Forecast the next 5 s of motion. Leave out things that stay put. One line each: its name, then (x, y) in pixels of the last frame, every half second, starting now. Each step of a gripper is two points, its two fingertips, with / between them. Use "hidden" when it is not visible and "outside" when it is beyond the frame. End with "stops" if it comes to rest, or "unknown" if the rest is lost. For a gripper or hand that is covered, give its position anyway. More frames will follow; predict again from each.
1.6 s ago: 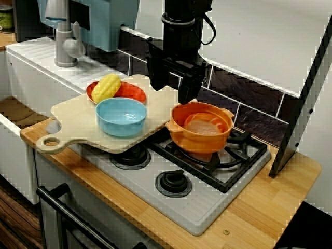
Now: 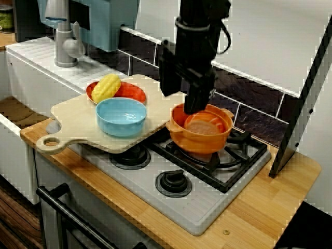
light blue bowl: (121, 117) (121, 117) (121, 117) (121, 117) (121, 117) (120, 117) (120, 117) (119, 117) (115, 117) (105, 115) (93, 112)
black robot gripper: (167, 95)/(190, 113) (154, 109)/(175, 130) (141, 123)/(159, 146) (138, 132)/(153, 152) (142, 137)/(153, 150) (146, 143)/(153, 149) (150, 139)/(154, 141) (149, 129)/(154, 130) (144, 124)/(149, 125) (134, 121)/(138, 122) (123, 110)/(128, 112)

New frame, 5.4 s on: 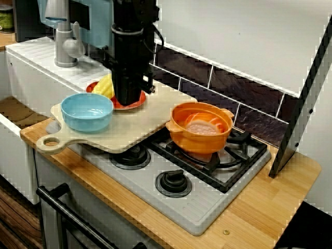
light blue bowl: (87, 112) (87, 112) (87, 112) (87, 112) (87, 112) (87, 112) (87, 112) (87, 112) (87, 112) (86, 111) (92, 100)
black robot gripper: (122, 104)/(127, 105) (115, 92)/(131, 101) (111, 93)/(136, 109) (104, 96)/(133, 110) (94, 96)/(123, 109) (86, 98)/(115, 110) (88, 102)/(117, 114) (89, 107)/(119, 119) (91, 113)/(118, 124) (96, 115)/(113, 124) (106, 103)/(116, 112)

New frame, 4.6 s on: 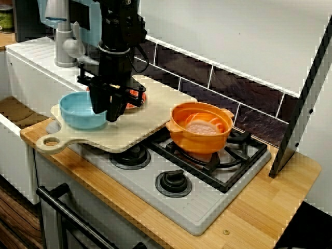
light blue bowl: (85, 110) (94, 98) (104, 86) (114, 81) (127, 81) (140, 83) (151, 86) (161, 88) (163, 91) (168, 90) (166, 90)
yellow toy corn: (106, 87) (109, 87) (112, 87) (113, 87) stops
black robot gripper: (99, 113)/(110, 121) (108, 101)/(118, 109) (117, 89)/(125, 98) (127, 84)/(135, 93) (141, 84)/(148, 93) (154, 86)/(161, 94) (165, 88)/(172, 97) (172, 91)/(182, 98) (169, 92)/(187, 97) (161, 93)/(187, 102) (157, 88)/(186, 95)

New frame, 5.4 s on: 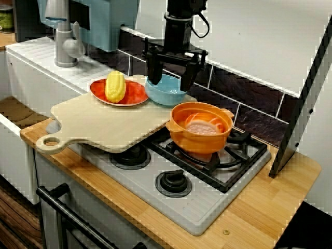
black robot gripper: (155, 85)/(184, 91) (144, 75)/(174, 82) (128, 76)/(157, 82) (115, 74)/(145, 79) (107, 73)/(137, 77) (102, 72)/(132, 76) (99, 71)/(129, 76) (98, 75)/(129, 79) (99, 79)/(129, 83) (99, 82)/(130, 87) (99, 87)/(129, 92)

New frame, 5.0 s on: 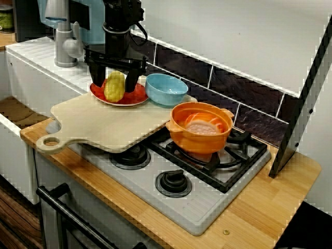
yellow toy corn: (115, 87) (113, 86) (113, 82) (118, 74) (127, 62) (139, 62) (154, 68) (156, 72) (158, 74) (158, 80) (159, 82)
black robot gripper: (99, 87)/(129, 92) (101, 86)/(126, 91) (101, 82)/(126, 87) (105, 74)/(131, 78) (115, 62)/(140, 66) (128, 61)/(153, 66) (143, 68)/(168, 73) (145, 72)/(170, 77) (147, 74)/(171, 79) (147, 79)/(171, 85) (145, 80)/(171, 86)

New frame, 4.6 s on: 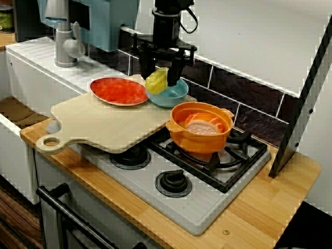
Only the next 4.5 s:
black robot gripper: (147, 80)/(171, 86) (145, 80)/(171, 87) (142, 80)/(172, 87) (141, 80)/(172, 87) (142, 78)/(172, 85) (143, 76)/(174, 82) (149, 74)/(178, 81) (154, 71)/(183, 81) (159, 72)/(187, 82) (161, 73)/(190, 84)

